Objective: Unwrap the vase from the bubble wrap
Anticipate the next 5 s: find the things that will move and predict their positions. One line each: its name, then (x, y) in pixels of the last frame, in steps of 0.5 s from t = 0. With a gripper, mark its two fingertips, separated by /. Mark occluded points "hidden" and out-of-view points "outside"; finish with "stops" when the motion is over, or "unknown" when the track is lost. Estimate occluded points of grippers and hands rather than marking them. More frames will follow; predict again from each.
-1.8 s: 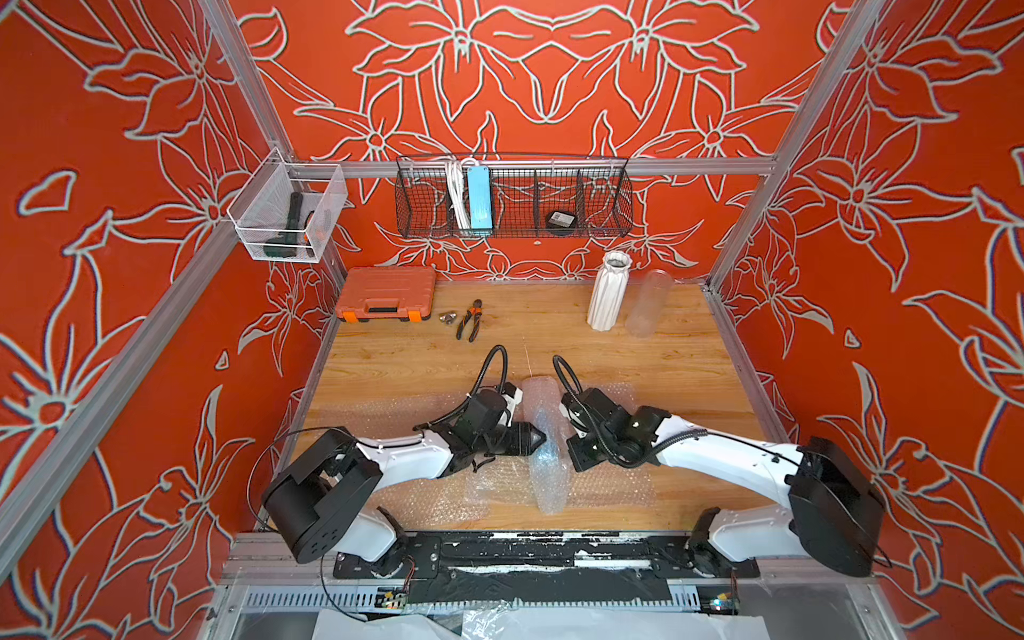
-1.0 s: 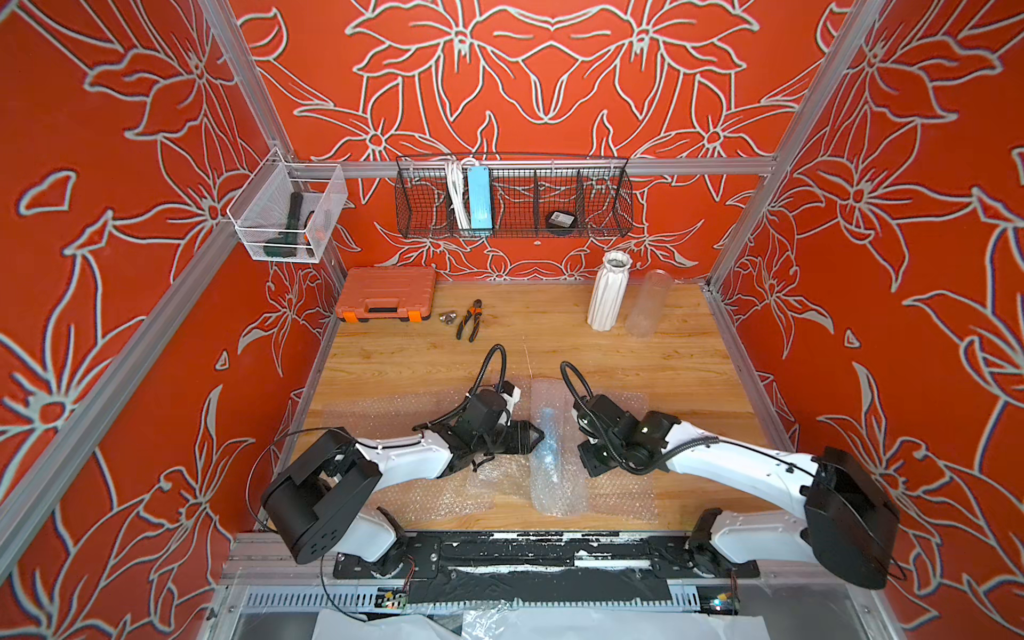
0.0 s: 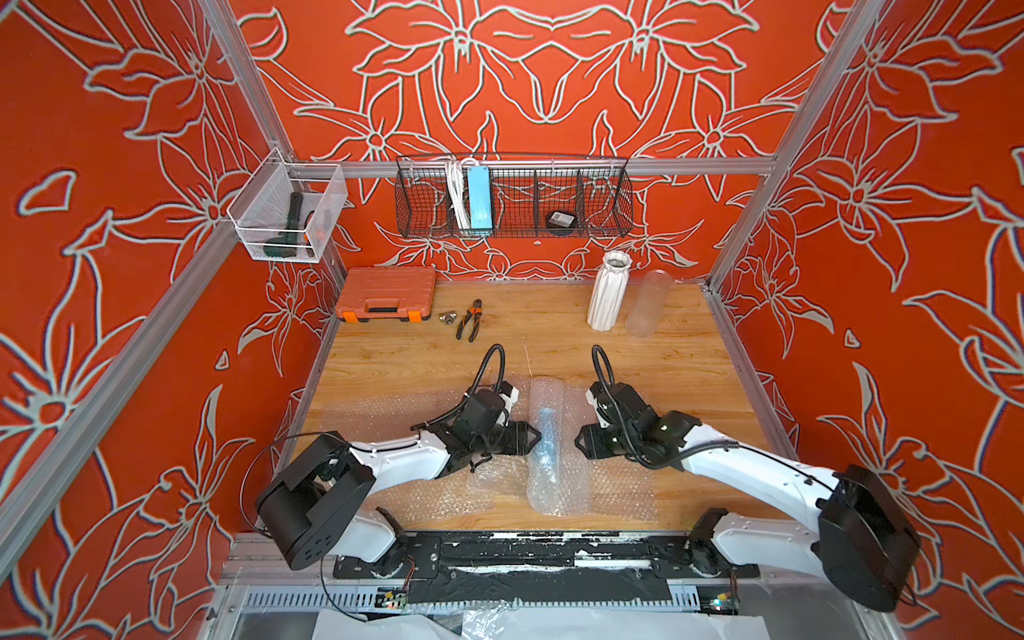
small blue ribbed vase: (546, 437) (543, 437) (540, 433) (538, 429) (534, 427) (526, 425) (515, 422) stops
clear bubble wrap sheet: (557, 445) (555, 445) (560, 440) (565, 435) (560, 435) (556, 435) (549, 435) (538, 437) (528, 438) stops
left gripper: (539, 438)/(541, 432) (533, 441)/(535, 434) (534, 436)/(536, 428) (536, 429)/(538, 421) (547, 439)/(549, 433) (536, 442)/(538, 434) (515, 443)/(518, 430) (492, 445)/(497, 432) (485, 428)/(491, 416) (497, 415)/(495, 405) (518, 437)/(498, 429)
right gripper: (576, 445)/(576, 438) (583, 446)/(583, 440) (585, 433)/(584, 427) (586, 418)/(584, 411) stops

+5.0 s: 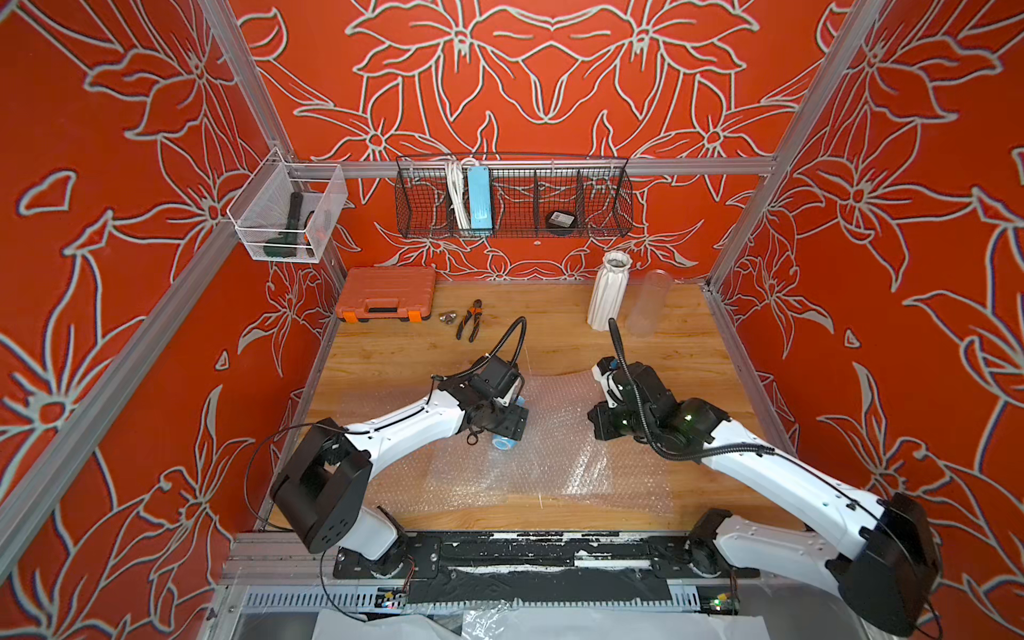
small blue ribbed vase: (507, 422) (507, 422) (507, 422) (513, 417) (522, 410) (530, 403) (536, 402) (537, 401) (538, 400) (539, 400) (549, 377)
left gripper: (518, 437)/(498, 429) (517, 440)/(494, 432) (516, 439)/(496, 432) (522, 434)/(502, 427) (531, 429)/(510, 419) (540, 423)/(517, 412) (547, 422)/(523, 411) (548, 421)/(524, 409) (550, 420)/(525, 406) (554, 424)/(526, 398) (537, 412)/(507, 389)
right gripper: (589, 419)/(587, 413) (589, 419)/(587, 413) (591, 420)/(592, 412) (583, 418)/(586, 408) (571, 414)/(576, 404) (558, 410)/(566, 401) (547, 392)/(557, 381) (539, 386)/(549, 375) (533, 381)/(544, 372) (533, 381)/(544, 373) (541, 360)/(553, 352)

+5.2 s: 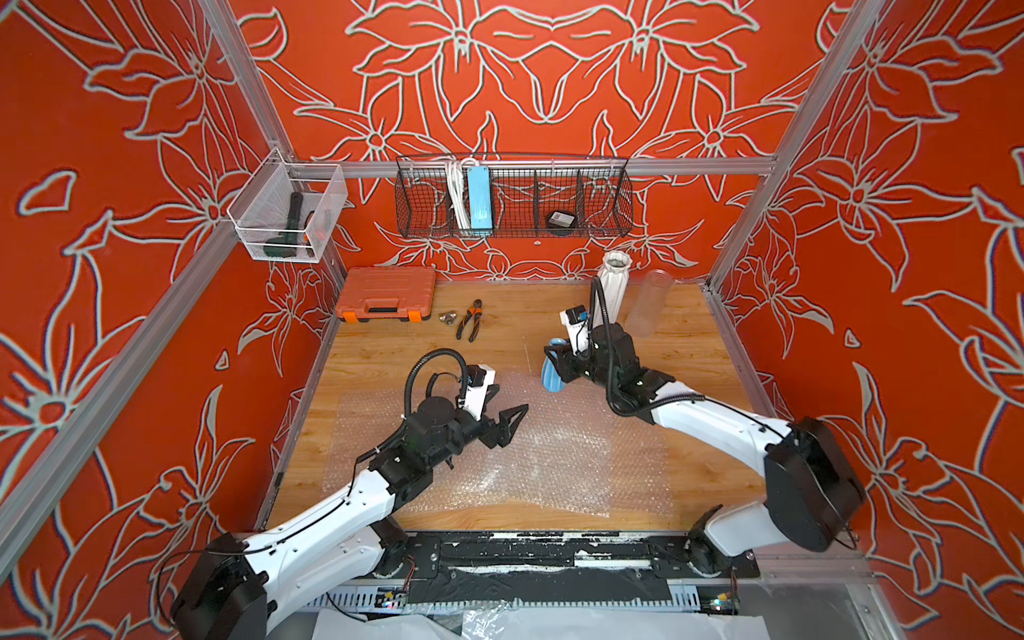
small blue ribbed vase: (554, 366) (560, 337) (561, 320) (562, 313) stops
left gripper: (528, 406)/(498, 386) (517, 414)/(486, 395) (517, 414)/(486, 395) (516, 415)/(485, 396) (514, 417)/(484, 399) (514, 418)/(483, 400) (514, 418)/(483, 400) (493, 392)/(461, 385) (442, 369)/(410, 370) (422, 370)/(387, 371) (434, 373)/(398, 374)
right gripper: (544, 350)/(557, 342) (551, 324)/(565, 318) (553, 306)/(567, 302) (553, 297)/(568, 295) (552, 297)/(568, 294) (550, 298)/(569, 293) (550, 295)/(570, 290) (573, 302)/(586, 292) (613, 328)/(632, 318) (638, 362)/(664, 354) (670, 366)/(694, 357)

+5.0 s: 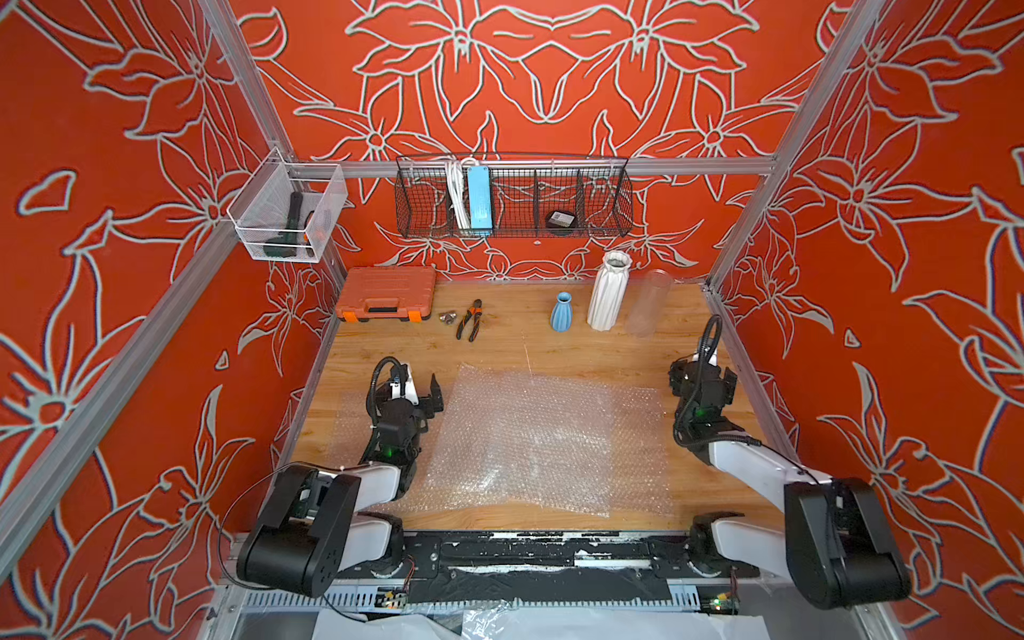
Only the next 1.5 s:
right gripper: (670, 366)/(694, 357) (664, 373)/(689, 368) (659, 378)/(684, 374) (656, 378)/(682, 374)

